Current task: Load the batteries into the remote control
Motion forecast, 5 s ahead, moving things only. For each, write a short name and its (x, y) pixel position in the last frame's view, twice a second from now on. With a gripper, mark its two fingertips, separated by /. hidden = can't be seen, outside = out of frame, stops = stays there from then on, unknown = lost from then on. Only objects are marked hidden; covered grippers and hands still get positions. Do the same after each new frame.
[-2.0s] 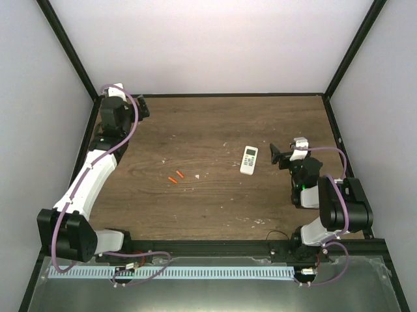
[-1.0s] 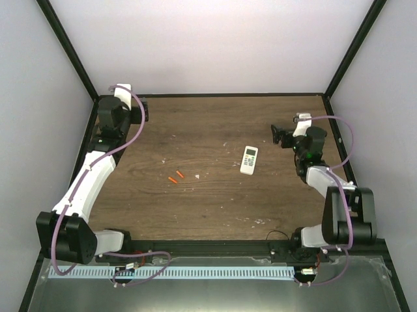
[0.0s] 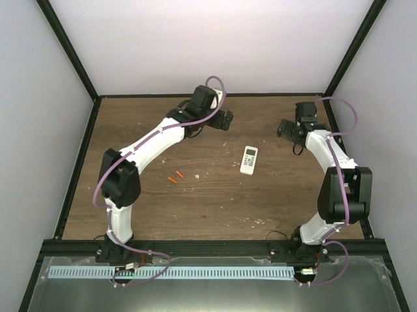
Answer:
white remote control: (249, 161) (249, 161) (249, 161) (249, 161) (249, 161) (250, 161) (232, 162) (215, 170) (217, 170) (218, 170) (215, 159)
robot's left gripper: (210, 110)/(230, 117) (234, 133)/(254, 141) (235, 144)/(255, 151) (234, 151)/(253, 159) (237, 160)/(256, 169) (242, 160)/(252, 165) (229, 161)/(239, 166) (208, 170)/(218, 175) (211, 165)/(224, 172) (214, 162)/(225, 168) (215, 158)/(225, 161)
robot's right gripper: (282, 130)/(305, 140) (293, 133)/(315, 145) (294, 138)/(315, 150) (293, 140)/(314, 152) (292, 143)/(314, 155) (292, 143)/(314, 154) (288, 145)/(310, 156) (286, 145)/(308, 155) (285, 143)/(307, 153) (286, 141)/(308, 151) (278, 137)/(298, 145)

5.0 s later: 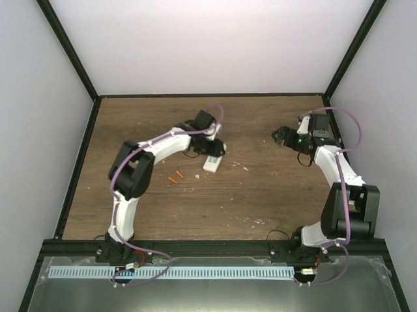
white remote control: (215, 158) (212, 134) (212, 132) (211, 129) stops
robot's left gripper: (213, 152)/(223, 153) (210, 128)/(217, 126) (212, 124)/(215, 123) (212, 121)/(214, 121) stops
robot's right gripper: (274, 134)/(294, 142) (245, 131)/(258, 132) (226, 137)/(231, 137) (219, 141)/(221, 138) (216, 143)/(216, 140) (214, 140)/(212, 136) (213, 141)/(211, 138) (212, 141)/(211, 138) (212, 141)/(211, 139) stops

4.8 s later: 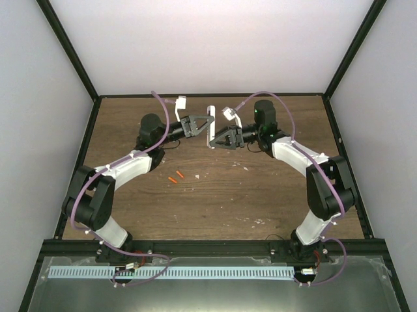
white remote control: (210, 127) (211, 128) (212, 130) (214, 131) (213, 131) (213, 130) (211, 121) (199, 118) (188, 115) stops
white battery cover: (212, 143) (212, 144) (213, 146) (213, 147) (213, 147) (212, 147) (208, 149) (227, 156) (245, 162) stops
robot's left gripper: (211, 118)/(213, 118) (212, 119)/(213, 119) (213, 121)/(215, 121) (214, 122)/(216, 121) (214, 121)/(216, 121) (213, 121)/(215, 120) (212, 112)/(213, 112) (188, 102)/(192, 102) (185, 106)/(191, 107) (185, 106)/(191, 107) (187, 102)/(191, 104)
robot's right gripper: (211, 144)/(209, 141) (211, 145)/(209, 143) (212, 148)/(210, 146) (212, 150)/(210, 147) (211, 150)/(210, 147) (211, 151)/(210, 147) (207, 154)/(207, 150) (218, 153)/(225, 151) (240, 165)/(250, 163) (238, 165)/(252, 161) (215, 137)/(229, 131)

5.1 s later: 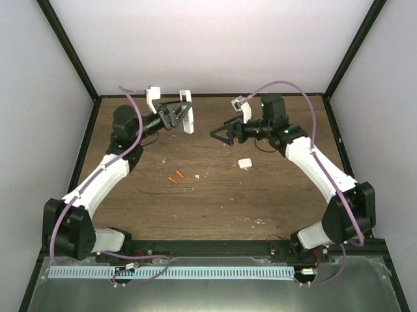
white remote control: (187, 112) (182, 113) (184, 115) (184, 117) (183, 116) (183, 116) (186, 117) (198, 124) (196, 117) (191, 119) (189, 122)
robot's left gripper: (185, 102)/(190, 103) (178, 106)/(185, 103) (180, 109)/(188, 106) (179, 110)/(188, 106) (179, 109)/(188, 106) (177, 110)/(188, 107) (169, 112)/(188, 105) (147, 112)/(161, 96) (156, 113)/(164, 94) (164, 120)/(169, 101) (169, 121)/(174, 104)
robot's right gripper: (213, 132)/(225, 124) (198, 127)/(209, 116) (188, 124)/(197, 116) (184, 121)/(190, 116) (183, 123)/(187, 119) (184, 123)/(186, 122) (187, 122)/(189, 120) (202, 129)/(204, 127) (203, 119)/(205, 117) (197, 120)/(199, 118) (194, 124)/(196, 122)

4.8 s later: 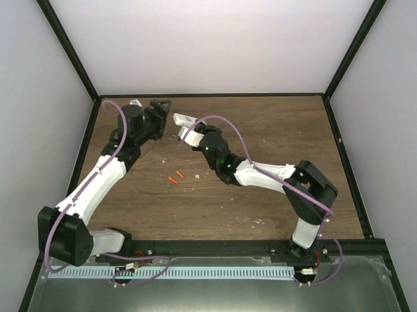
white remote control: (189, 122) (188, 122) (187, 122) (186, 119) (186, 118) (186, 117) (187, 130) (188, 142) (193, 145) (193, 144) (192, 141)
robot's left gripper: (166, 119)/(171, 102) (173, 119)/(178, 104) (175, 117)/(179, 105) (175, 115)/(177, 109) (177, 113)/(178, 110) (176, 112)/(177, 109) (166, 122)/(167, 120) (178, 132)/(179, 131) (190, 136)/(191, 136) (190, 135)/(191, 135) (190, 132)/(191, 132)
robot's right gripper: (196, 123)/(197, 121) (193, 126)/(194, 124) (192, 122)/(193, 120) (191, 119)/(193, 117) (193, 118)/(194, 116) (186, 130)/(197, 114) (190, 136)/(208, 114) (197, 167)/(208, 142) (192, 163)/(202, 138) (194, 155)/(201, 138) (195, 148)/(201, 136)

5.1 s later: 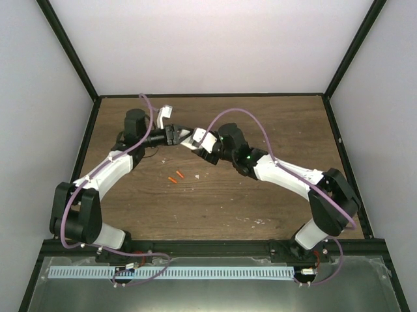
white remote control: (192, 140) (189, 135) (187, 131) (188, 130) (187, 128) (175, 129) (153, 131) (139, 133) (136, 136) (135, 139) (135, 140)
robot's left gripper: (189, 131)/(193, 131) (184, 126)/(191, 126) (183, 124)/(186, 124) (184, 124)/(187, 124) (186, 125)/(187, 125) (182, 125)/(183, 125) (151, 125)/(152, 124) (128, 128)/(130, 127) (129, 133)/(130, 132) stops
robot's right gripper: (194, 148)/(200, 136) (191, 140)/(198, 129) (190, 140)/(197, 130) (190, 140)/(198, 129) (189, 137)/(197, 127) (189, 138)/(197, 127) (189, 149)/(197, 139) (179, 159)/(183, 154) (171, 176)/(174, 169) (172, 181)/(175, 174) (172, 184)/(175, 178)

